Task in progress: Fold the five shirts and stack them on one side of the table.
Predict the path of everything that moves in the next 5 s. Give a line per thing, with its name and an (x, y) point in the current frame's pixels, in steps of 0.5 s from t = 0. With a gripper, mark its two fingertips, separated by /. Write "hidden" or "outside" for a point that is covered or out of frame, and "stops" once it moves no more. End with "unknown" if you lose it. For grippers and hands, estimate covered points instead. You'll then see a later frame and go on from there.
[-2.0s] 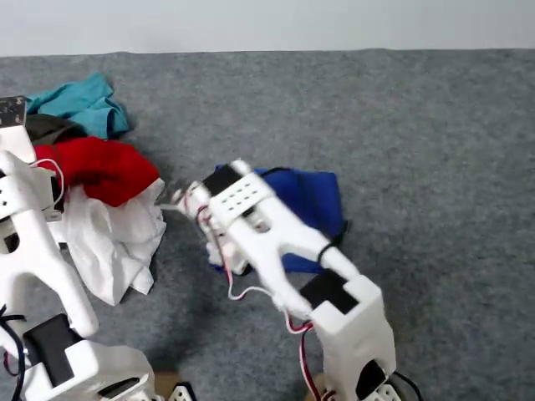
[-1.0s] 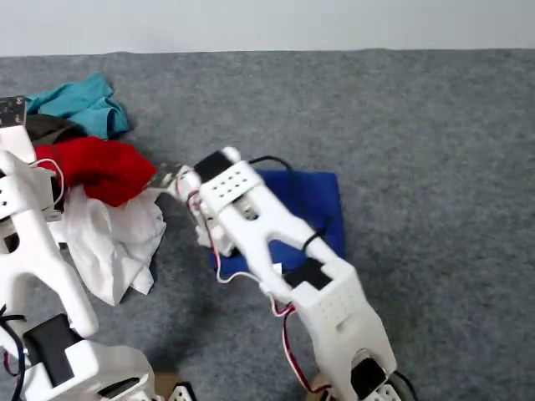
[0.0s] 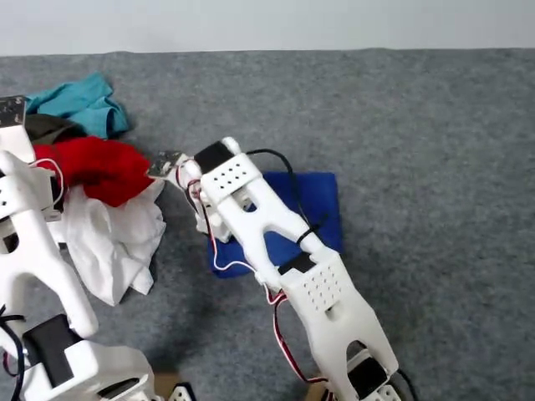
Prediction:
left gripper: (52, 211)/(45, 209) (52, 211)/(45, 209) (52, 211)/(45, 209) (54, 216)/(46, 215) (56, 224)/(48, 223) (58, 231)/(50, 231) (63, 244)/(54, 244) (65, 249)/(56, 249) stops
right gripper: (230, 240)/(237, 233) (227, 192)/(234, 185) (222, 182)/(229, 176) (243, 192)/(253, 186) (271, 207)/(284, 202) (299, 221)/(315, 217) (314, 247)/(333, 241) (322, 261)/(341, 252) (329, 267)/(347, 257) (331, 251)/(350, 245) (326, 249)/(348, 242)

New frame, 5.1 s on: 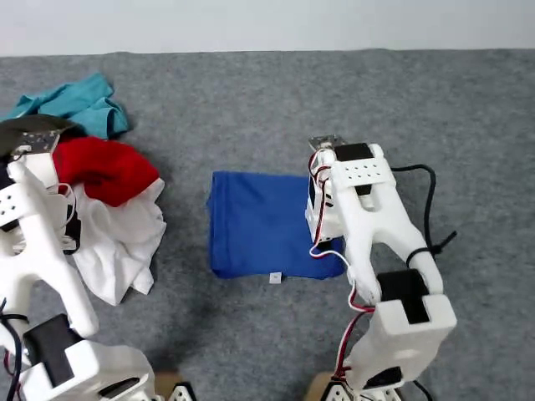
folded blue shirt: (277, 226) (270, 225) (268, 224) (280, 216) (296, 197) (310, 176) stops
left gripper: (65, 249)/(56, 249) (65, 249)/(56, 249) (65, 249)/(56, 249) (65, 249)/(56, 249) (65, 249)/(56, 249) (65, 249)/(56, 249) (66, 252)/(57, 252) (63, 244)/(55, 244) (58, 231)/(50, 231) (53, 219)/(46, 217) (53, 219)/(46, 217)
right gripper: (324, 249)/(348, 242) (305, 247)/(321, 241) (302, 250)/(312, 245) (325, 225)/(333, 219) (344, 194)/(352, 187) (351, 174)/(360, 166) (358, 157)/(377, 147) (367, 141)/(395, 141) (348, 153)/(379, 157) (324, 170)/(356, 175) (324, 167)/(347, 170)

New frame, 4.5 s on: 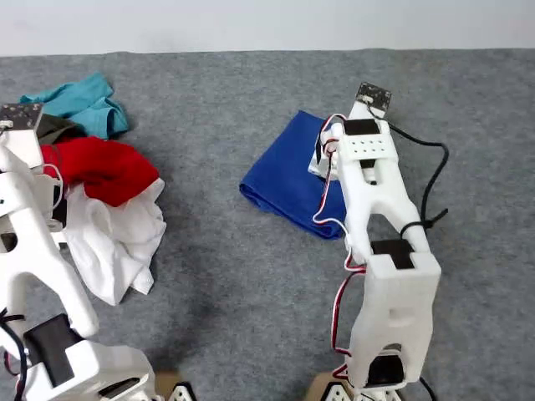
folded blue shirt: (311, 174) (309, 172) (307, 170) (369, 184) (456, 203) (500, 212) (513, 218) stops
left gripper: (53, 219)/(46, 217) (53, 219)/(46, 217) (53, 219)/(46, 217) (53, 219)/(46, 217) (53, 219)/(46, 217) (53, 219)/(46, 217) (53, 219)/(46, 217) (57, 216)/(46, 215) (62, 213)/(47, 211) (71, 214)/(45, 210) (86, 238)/(47, 227)
right gripper: (324, 170)/(356, 175) (324, 167)/(348, 170) (324, 164)/(340, 165) (388, 174)/(399, 177) (474, 190)/(482, 195) (523, 208)/(524, 214) (533, 215)/(533, 224) (511, 209)/(516, 218) (478, 200)/(489, 207) (438, 200)/(453, 206) (402, 240)/(414, 243)

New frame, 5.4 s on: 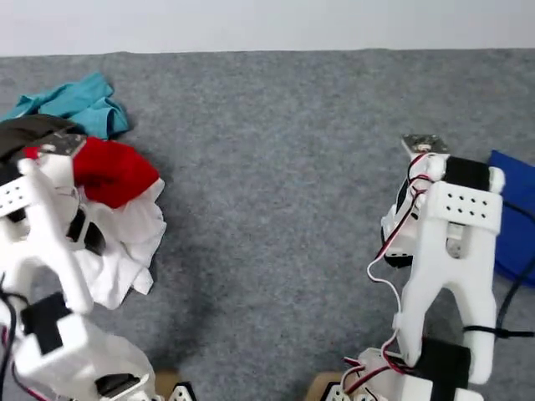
white printed shirt: (107, 239) (99, 226) (113, 189) (193, 162) (211, 168) (230, 174) (242, 178) stops
red shirt: (92, 172) (93, 172) (98, 182) (95, 196) stops
left gripper: (97, 251)/(54, 238) (52, 202)/(43, 201) (59, 126)/(49, 122) (138, 94)/(121, 77) (147, 112)/(126, 96) (157, 130)/(131, 116) (183, 164)/(156, 145) (235, 221)/(213, 191) (271, 265)/(253, 226) (272, 260)/(256, 229) (270, 225)/(265, 216)
right gripper: (396, 264)/(407, 267) (398, 264)/(408, 266) (393, 279)/(404, 282) (393, 280)/(404, 283) (391, 286)/(403, 288) (390, 292)/(402, 294) (395, 299)/(407, 301) (410, 307)/(420, 311) (420, 314)/(431, 320) stops

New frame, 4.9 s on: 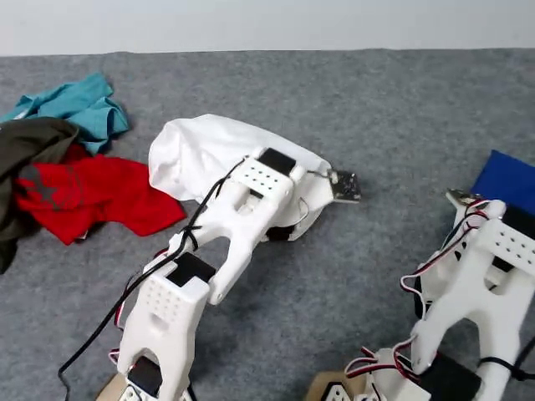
white printed shirt: (242, 177) (240, 175) (216, 174) (191, 174) (189, 175) (189, 175) (192, 168) (203, 144) (205, 113) (40, 230) (88, 207)
left gripper: (274, 236)/(268, 227) (255, 180)/(249, 172) (168, 178)/(161, 173) (82, 175)/(74, 173) (76, 184)/(68, 181) (76, 184)/(68, 181) (71, 171)/(62, 168) (45, 110)/(36, 107) (10, 54)/(0, 52) (4, 134)/(0, 129) (46, 92)/(35, 89)
right gripper: (420, 314)/(431, 320) (422, 309)/(433, 315) (372, 271)/(390, 267) (322, 232)/(347, 219) (267, 230)/(291, 213) (250, 237)/(271, 216) (271, 196)/(279, 189) (324, 101)/(332, 93) (405, 52)/(416, 42) (456, 88)/(468, 82) (443, 100)/(456, 92)

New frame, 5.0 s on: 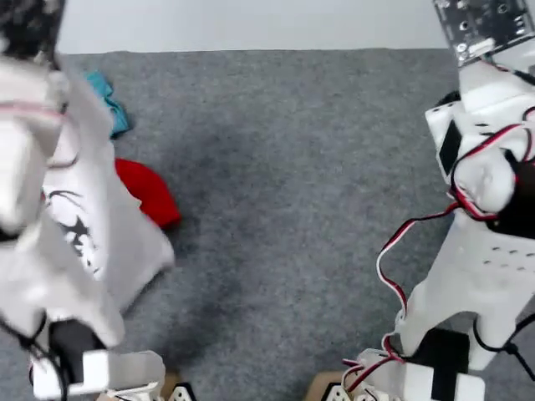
white printed shirt: (88, 207) (82, 219) (74, 232) (70, 239) (73, 235) (81, 222) (89, 210) (127, 181) (208, 129) (239, 96) (248, 122)
left gripper: (46, 92)/(35, 89) (20, 130)/(11, 127) (4, 169)/(1, 166) (0, 187)/(0, 184) (0, 178)/(0, 174) (0, 149)/(0, 146) (0, 121)/(0, 119) (20, 84)/(17, 81) (68, 33)/(60, 29) (88, 3)/(76, 2) (41, 0)/(25, 0)
right gripper: (443, 100)/(456, 92) (333, 175)/(351, 158) (233, 224)/(252, 201) (167, 245)/(184, 223) (147, 237)/(163, 220) (170, 198)/(182, 184) (193, 159)/(202, 149) (247, 116)/(254, 109) (346, 69)/(356, 62) (406, 36)/(418, 31) (469, 40)/(484, 36)

